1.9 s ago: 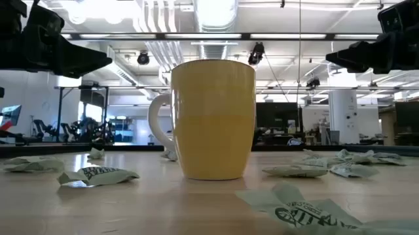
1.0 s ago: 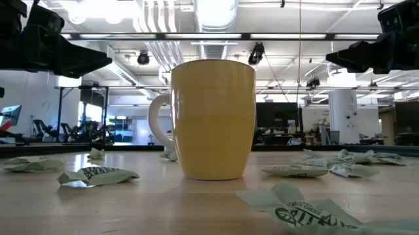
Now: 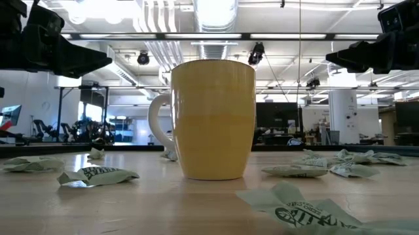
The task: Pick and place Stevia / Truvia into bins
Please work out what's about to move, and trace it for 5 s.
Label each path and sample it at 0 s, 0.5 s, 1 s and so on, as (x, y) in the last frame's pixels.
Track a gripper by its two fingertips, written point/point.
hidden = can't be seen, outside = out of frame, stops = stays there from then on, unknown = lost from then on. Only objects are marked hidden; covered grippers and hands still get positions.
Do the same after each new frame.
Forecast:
crumpled green stevia packet: (96, 154) (96, 154) (96, 154) (96, 154) (96, 154) (96, 154) (96, 154) (96, 154) (96, 154) (98, 153) (116, 144)
robot's left gripper: (112, 70)/(107, 68) (112, 70)/(107, 68) (112, 70)/(107, 68) (112, 70)/(107, 67) (112, 50)/(107, 44) (113, 58)/(108, 51) (126, 92)/(125, 89) (105, 120)/(104, 123) (98, 138)/(98, 142) (96, 151)/(96, 153) (109, 146)/(109, 146)
robot's right gripper: (337, 56)/(326, 58) (337, 56)/(326, 57) (337, 55)/(326, 58) (336, 40)/(326, 52) (338, 20)/(327, 33) (331, 35)/(324, 44) (328, 39)/(322, 46) (324, 48)/(319, 54) stops

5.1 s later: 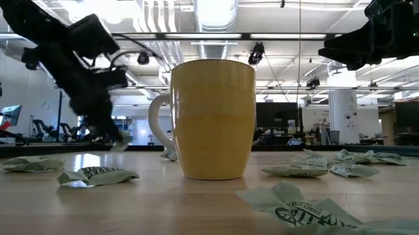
robot's left gripper: (122, 138)/(122, 138) (172, 99)/(172, 99) (187, 120)/(188, 120) (177, 111)/(179, 113) (167, 108)/(170, 110) stops
robot's right gripper: (323, 46)/(318, 53) (323, 46)/(318, 53) (324, 50)/(318, 57) (321, 83)/(319, 90) (326, 137)/(323, 137) (316, 160)/(313, 156) (312, 150)/(309, 146) (316, 147)/(311, 148) (313, 164)/(308, 162) (301, 153)/(300, 153) (237, 81)/(237, 81)

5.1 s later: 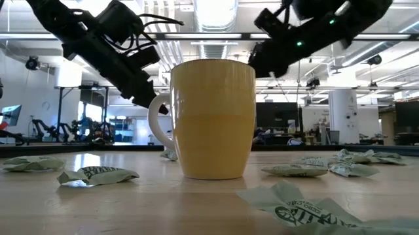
robot's left gripper: (164, 110)/(166, 111) (163, 111)/(164, 113) (161, 112)/(162, 114) (153, 122)/(152, 122) (163, 116)/(158, 117) (176, 132)/(169, 139) (175, 140)/(168, 148) (178, 138)/(171, 146) (178, 138)/(171, 146) (175, 135)/(169, 144) (184, 152)/(178, 162)
robot's right gripper: (231, 79)/(231, 79) (205, 114)/(205, 114) (204, 119)/(204, 119) (213, 108)/(214, 107) (239, 103)/(238, 102) (254, 100)/(251, 100) stops

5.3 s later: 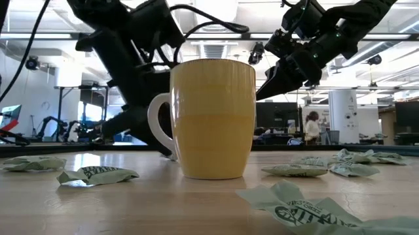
crumpled green stevia packet: (172, 157) (173, 157) (168, 155) (166, 133) hidden hidden hidden hidden hidden hidden hidden
robot's left gripper: (175, 144)/(169, 153) (173, 152)/(167, 159) (168, 157)/(167, 158) (167, 135)/(167, 135) (180, 108)/(180, 108) (185, 112)/(186, 114) (186, 100)/(188, 106) (174, 72)/(176, 73) (173, 55)/(177, 54) (182, 60)/(187, 59) (155, 85)/(156, 87)
robot's right gripper: (255, 99)/(253, 99) (254, 99)/(253, 99) (254, 99)/(253, 99) (254, 99)/(253, 99) (255, 99)/(253, 99) (254, 116)/(248, 117) (236, 137)/(231, 135) (231, 152)/(228, 150) (237, 159)/(236, 157) (250, 159)/(250, 159) (229, 88)/(229, 88)

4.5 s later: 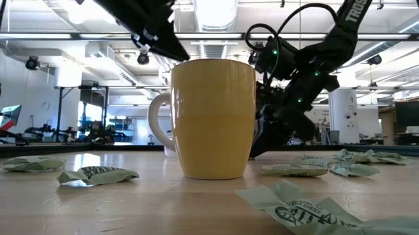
crumpled green stevia packet: (33, 162) (33, 162) (33, 162) (33, 162) (34, 162) (35, 164) (37, 162) (37, 162) (37, 162) (83, 144) (128, 126)
robot's left gripper: (182, 60)/(187, 59) (155, 85)/(156, 87) (115, 100)/(110, 101) (91, 108)/(80, 107) (54, 143)/(36, 142) (41, 160)/(33, 161) (57, 143)/(56, 143) (60, 145)/(48, 146) (52, 155)/(42, 156) (46, 167)/(41, 168) (103, 131)/(103, 131)
robot's right gripper: (250, 159)/(250, 159) (229, 88)/(229, 88) (203, 110)/(203, 110) (209, 110)/(209, 109) (246, 105)/(243, 105) (277, 85)/(273, 86) (287, 74)/(284, 76) (286, 78)/(282, 80) stops

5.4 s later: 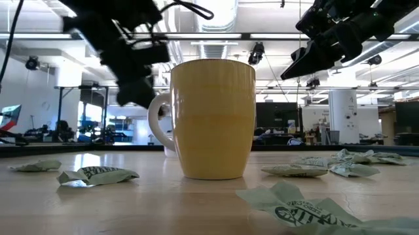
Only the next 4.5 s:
crumpled green stevia packet: (316, 162) (316, 162) (316, 162) (316, 161) (318, 161) (324, 161) (325, 161) (323, 161) hidden hidden
robot's left gripper: (161, 111)/(161, 111) (180, 119)/(180, 119) (179, 114)/(180, 117) (177, 108)/(177, 110) (166, 118)/(166, 121) (164, 120)/(165, 122) (165, 119)/(166, 121) (167, 118)/(168, 120) (163, 121)/(164, 123) (148, 115)/(147, 117)
robot's right gripper: (285, 77)/(282, 78) (285, 78)/(282, 79) (306, 117)/(299, 120) (309, 148)/(299, 152) (308, 161)/(299, 164) (318, 155)/(307, 161) (329, 168)/(316, 170) (299, 157)/(298, 157) (226, 91)/(226, 91) (201, 118)/(201, 118)

